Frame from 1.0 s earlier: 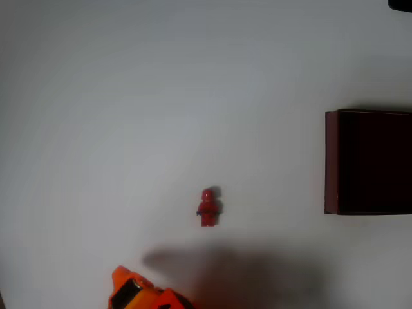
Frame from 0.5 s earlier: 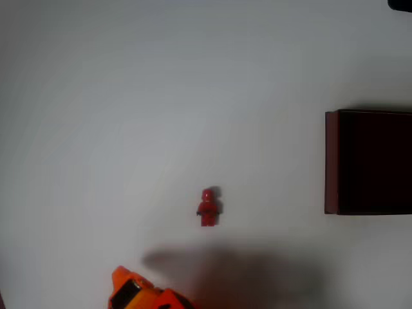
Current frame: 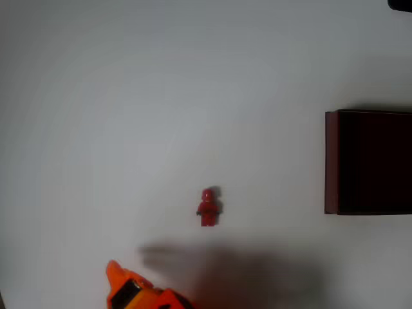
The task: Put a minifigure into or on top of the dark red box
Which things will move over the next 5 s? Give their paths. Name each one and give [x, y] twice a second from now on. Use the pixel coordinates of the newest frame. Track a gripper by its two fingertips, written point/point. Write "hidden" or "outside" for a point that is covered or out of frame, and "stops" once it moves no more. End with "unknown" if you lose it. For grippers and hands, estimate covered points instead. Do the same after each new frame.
gripper: [122, 272]/[114, 267] [137, 255]/[137, 254] [169, 248]/[191, 240] [183, 239]/[209, 241] [191, 230]/[217, 234] [195, 225]/[222, 228] [199, 225]/[226, 229] [197, 226]/[224, 230] [194, 224]/[219, 227] [196, 223]/[207, 225] [199, 222]/[206, 223]

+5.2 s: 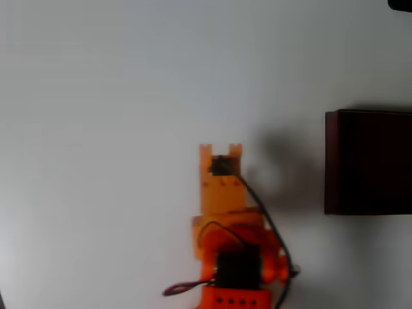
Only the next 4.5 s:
gripper: [222, 214]/[230, 214] [324, 203]/[332, 202] [377, 185]/[384, 182] [361, 181]/[381, 171] [259, 197]/[259, 197] [190, 220]/[190, 220] [170, 236]/[170, 236] [157, 244]/[157, 243] [145, 249]/[145, 249] [146, 249]/[146, 249]

